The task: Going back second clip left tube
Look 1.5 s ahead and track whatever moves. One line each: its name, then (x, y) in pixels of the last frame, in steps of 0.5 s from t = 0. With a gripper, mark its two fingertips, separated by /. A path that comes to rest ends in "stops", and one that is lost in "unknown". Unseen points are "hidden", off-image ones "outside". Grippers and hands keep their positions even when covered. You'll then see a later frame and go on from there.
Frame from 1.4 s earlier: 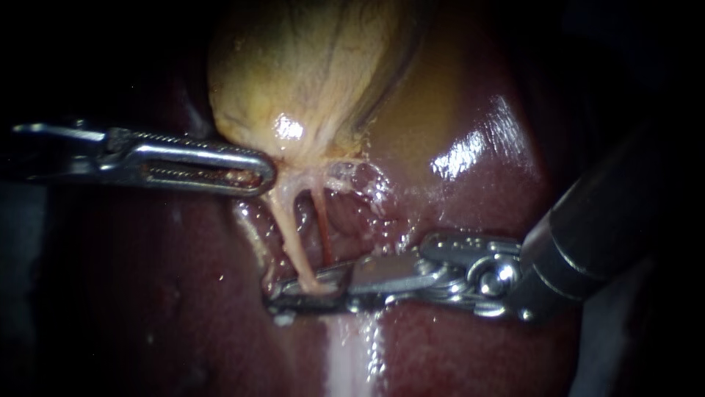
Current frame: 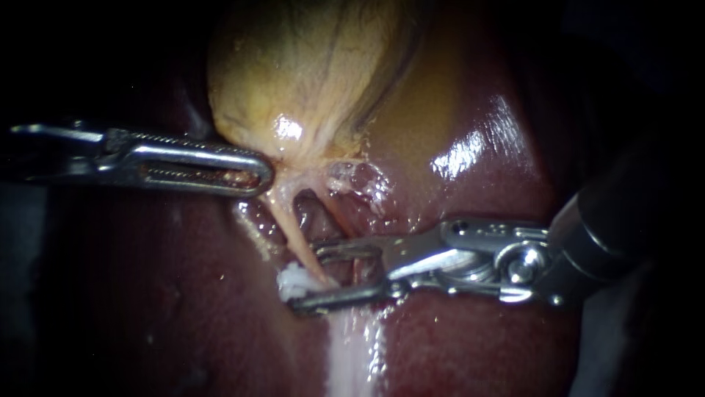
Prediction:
left gripper: (271, 171)/(269, 180) (270, 171)/(268, 180) (273, 170)/(271, 179) (287, 167)/(285, 176)
right gripper: (312, 249)/(292, 305) (368, 222)/(359, 285) (415, 199)/(414, 268) (422, 196)/(424, 269)

